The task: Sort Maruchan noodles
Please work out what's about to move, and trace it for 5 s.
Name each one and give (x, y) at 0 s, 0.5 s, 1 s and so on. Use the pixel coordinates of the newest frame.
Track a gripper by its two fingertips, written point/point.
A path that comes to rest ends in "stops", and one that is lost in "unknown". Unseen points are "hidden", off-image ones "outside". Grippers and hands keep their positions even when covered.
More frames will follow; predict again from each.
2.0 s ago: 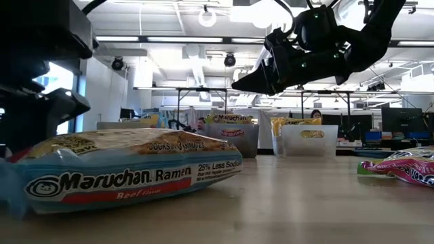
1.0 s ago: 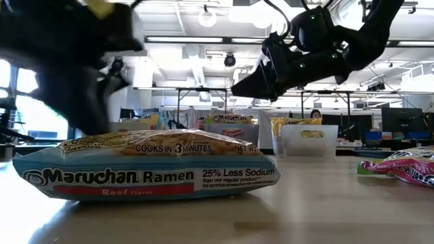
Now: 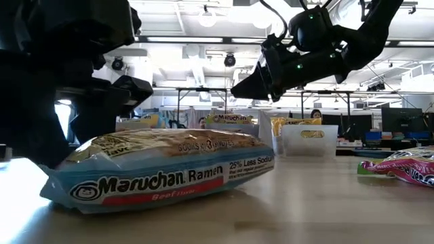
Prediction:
blue beef ramen packet: (158, 171) (184, 152) (176, 142) (176, 138) (175, 137) (172, 136) (160, 128) (149, 120) (146, 106) (117, 115) (114, 119)
robot's left gripper: (107, 183)/(74, 193) (139, 144)/(138, 145) (150, 120)/(150, 120) (154, 111)/(154, 111) (156, 108)/(156, 108) (161, 107)/(161, 107) (164, 103)/(164, 103) (148, 86)/(148, 86) (132, 57)/(130, 50) (133, 83)/(127, 66) (126, 102)/(117, 92)
robot's right gripper: (231, 92)/(234, 96) (231, 87)/(231, 93) (237, 104)/(234, 123) (220, 92)/(211, 116) (215, 115)/(209, 135) (203, 120)/(195, 142) (189, 113)/(180, 136) (182, 114)/(180, 118) (176, 97)/(175, 99) (146, 101)/(146, 103) (145, 101)/(145, 103)

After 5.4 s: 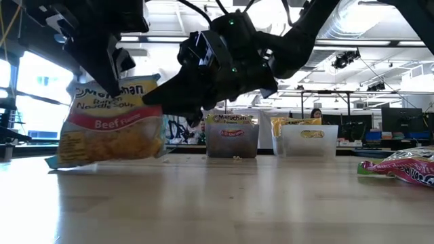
blue beef ramen packet: (112, 122) (121, 106) (130, 89) (135, 107) (134, 121) (133, 131) stops
robot's left gripper: (118, 96)/(117, 95) (125, 79)/(125, 79) (132, 77)/(132, 77) (138, 94)/(138, 94) (135, 109)/(135, 109) (138, 112)/(136, 112) (139, 105)/(138, 105) (155, 72)/(155, 72) (175, 44)/(175, 43) (170, 55)/(169, 55) (182, 83)/(182, 83)
robot's right gripper: (146, 100)/(146, 107) (184, 93)/(184, 98) (220, 112)/(220, 113) (230, 112)/(230, 113) (228, 110)/(228, 110) (228, 110)/(228, 110) (228, 110)/(228, 110) (221, 99)/(221, 99) (210, 62)/(210, 62) (262, 84)/(262, 84) outside

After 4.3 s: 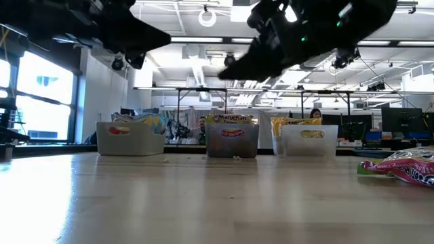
pink and green lime chili shrimp ramen packet: (417, 168) (417, 168) (417, 168) (393, 172) (381, 173) (366, 172) (332, 166) (318, 164) (285, 161) (269, 163) (249, 162)
robot's left gripper: (170, 39)/(170, 39) (178, 82)/(178, 82) (185, 77)/(185, 77) (188, 66)/(187, 63) (175, 77)/(171, 71) (172, 76)/(168, 70) (177, 104)/(171, 98) (225, 137)/(223, 137) (232, 141)/(230, 137) (220, 153)/(212, 153) (194, 155)/(193, 155)
robot's right gripper: (220, 76)/(220, 76) (376, 63)/(376, 63) outside (411, 111)/(411, 111) outside (361, 152)/(361, 152) (289, 143)/(289, 144) (356, 129)/(356, 129) (332, 159)/(332, 159) (315, 155)/(315, 155) (277, 140)/(277, 140)

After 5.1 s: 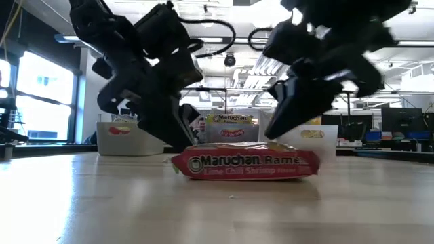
pink and green lime chili shrimp ramen packet: (245, 161) (217, 159) (223, 161) (223, 161) (223, 160) (226, 159) (233, 152) (237, 142) (238, 124) (244, 92) (238, 88)
robot's left gripper: (194, 154)/(193, 154) (192, 162)/(192, 162) (208, 147)/(208, 147) (206, 136)/(202, 135) (216, 145)/(204, 139) (212, 163)/(201, 159) (217, 142)/(216, 142) (224, 111)/(224, 111) (223, 96)/(222, 96) (188, 55)/(187, 55) (179, 52)/(178, 52)
robot's right gripper: (270, 136)/(270, 136) (253, 113)/(253, 114) (254, 114)/(257, 141) (253, 117)/(252, 145) (252, 116)/(250, 143) (252, 115)/(250, 143) (248, 131)/(249, 158) (230, 122)/(229, 155) (220, 123)/(222, 135) (238, 95)/(239, 101) (238, 102)/(238, 103)

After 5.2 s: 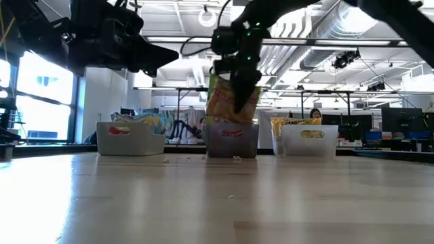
pink and green lime chili shrimp ramen packet: (233, 101) (233, 119) (232, 135) stops
robot's left gripper: (179, 55)/(178, 55) (178, 59)/(178, 58) (178, 59)/(178, 58) (178, 60)/(178, 59) (179, 66)/(178, 65) (176, 77)/(176, 77) (108, 115)/(107, 115) outside outside (68, 154)/(68, 154) (42, 131)/(41, 129)
robot's right gripper: (237, 113)/(236, 113) (241, 130)/(239, 130) (238, 129)/(234, 128) (231, 121)/(230, 121) (231, 97)/(230, 97) (212, 97)/(212, 97) (222, 97)/(222, 97) stops

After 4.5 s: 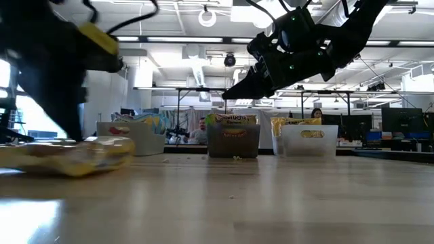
yellow chicken ramen packet: (64, 157) (72, 156) (80, 156) (96, 149) (124, 133) (142, 123) (146, 122) (148, 120) (148, 117) (149, 114) (202, 102)
robot's left gripper: (68, 154)/(68, 154) (42, 131)/(41, 129) (23, 152)/(12, 159) (38, 163)/(32, 168) (116, 102)/(116, 103) (139, 85)/(139, 85) (146, 84)/(146, 84) (148, 84)/(148, 84) (153, 80)/(153, 80) (152, 77)/(152, 79) (129, 75)/(130, 75)
robot's right gripper: (222, 97)/(222, 97) (223, 98)/(223, 98) (223, 98)/(223, 98) (222, 96)/(222, 96) (214, 78)/(213, 85) (196, 66)/(190, 85) (170, 86)/(167, 104) (158, 93)/(157, 111) (152, 107)/(153, 125) (151, 113)/(151, 119) (184, 96)/(184, 101)

